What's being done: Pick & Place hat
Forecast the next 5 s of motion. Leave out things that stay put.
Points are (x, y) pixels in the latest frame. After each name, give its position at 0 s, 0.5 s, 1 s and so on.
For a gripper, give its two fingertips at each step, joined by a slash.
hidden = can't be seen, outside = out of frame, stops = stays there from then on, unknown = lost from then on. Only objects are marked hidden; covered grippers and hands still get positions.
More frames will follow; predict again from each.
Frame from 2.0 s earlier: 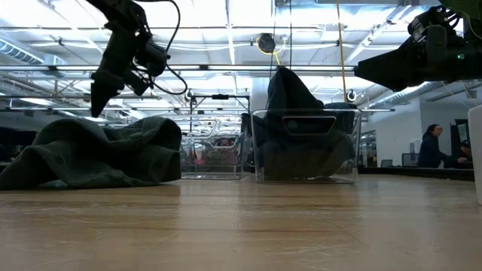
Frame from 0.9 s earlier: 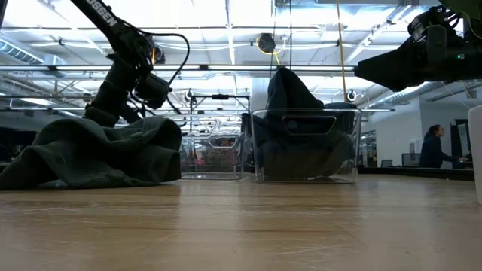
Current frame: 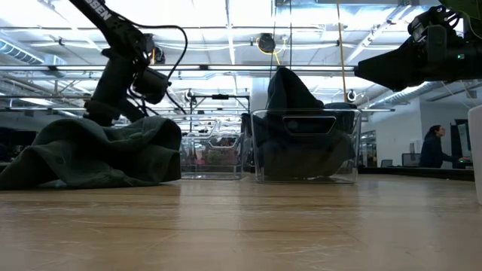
dark green baseball cap: hidden hidden hidden hidden (151, 82) (148, 76) (151, 65) (164, 53) (169, 54) (171, 64) (178, 83)
robot's left gripper: (82, 147)/(81, 150) (84, 152)/(83, 155) (85, 135)/(85, 135) (108, 85)/(108, 85) (130, 58)/(130, 58) (133, 49)/(133, 49) (139, 36)/(139, 36) (160, 20)/(160, 21) (166, 17)/(165, 18) (163, 15)/(163, 15) (166, 37)/(166, 37)

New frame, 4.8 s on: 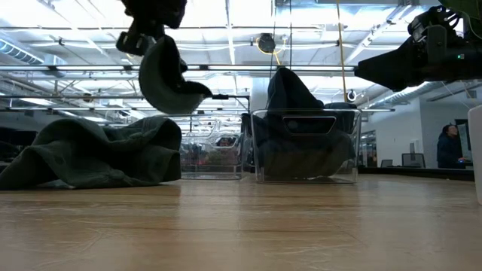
dark green baseball cap: (171, 78) (193, 93) (205, 98) (211, 94) (210, 93) (212, 108) (218, 117) (217, 115) (217, 118) (215, 125) (215, 125)
robot's left gripper: (163, 36)/(163, 36) (178, 54)/(178, 54) (199, 54)/(199, 54) (203, 37)/(203, 38) (195, 60)/(195, 61) (202, 75)/(202, 76) (208, 88)/(203, 94) (211, 77)/(203, 93) (208, 77)/(196, 96) (197, 72)/(185, 88) (199, 25)/(199, 47)

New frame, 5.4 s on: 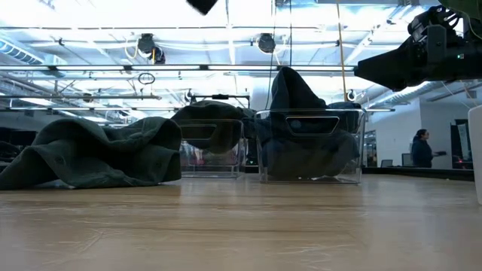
robot's left gripper: outside outside (230, 14)/(237, 20) (220, 56)/(227, 54) (199, 83)/(206, 79) (186, 113)/(192, 113) (190, 131)/(195, 131) (188, 135)/(194, 135) (205, 100)/(212, 101) (199, 123)/(207, 126) (200, 128)/(202, 128)

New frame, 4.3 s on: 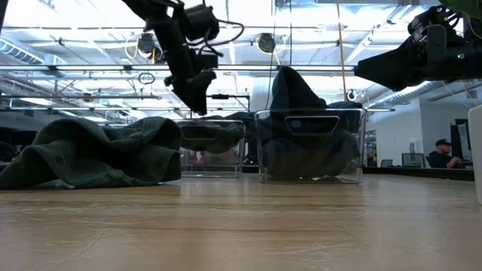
dark green baseball cap: (214, 132) (213, 125) (213, 117) (206, 112) (208, 128) (208, 139) (205, 146) (203, 151) stops
robot's left gripper: (199, 110)/(207, 113) (199, 130)/(205, 133) (200, 123)/(200, 123) (209, 101)/(209, 101) (217, 115)/(216, 116) (211, 135)/(211, 136) (218, 122)/(214, 131) (208, 79)/(206, 94) (190, 36)/(189, 37) (133, 31)/(125, 14) (117, 38)/(114, 16)

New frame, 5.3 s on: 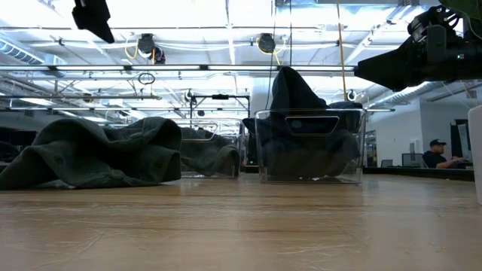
robot's left gripper: (115, 43)/(111, 20) (102, 35)/(94, 8) (123, 29)/outside (125, 46)/(119, 18) (131, 82)/(130, 73) (127, 119)/(132, 122) (126, 143)/(133, 152) (123, 154)/(134, 166) (121, 159)/(127, 166) (122, 163)/(123, 163) (122, 164)/(122, 164)

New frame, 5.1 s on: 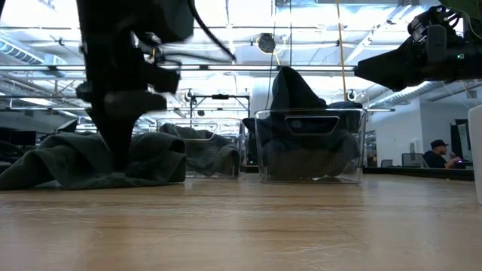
crumpled green cap: (100, 160) (98, 159) (98, 159) (97, 159) (96, 160) (95, 160) (95, 160) (95, 160) (95, 160) (93, 160) (90, 160)
robot's left gripper: (120, 160)/(120, 160) (104, 144)/(112, 148) (127, 129)/(143, 132) (128, 138)/(144, 151) (116, 163)/(128, 184) (127, 181)/(128, 182) (127, 128)/(128, 130) (101, 123)/(100, 129) (114, 107)/(93, 128) (92, 137)/(69, 159) (88, 145)/(74, 162)

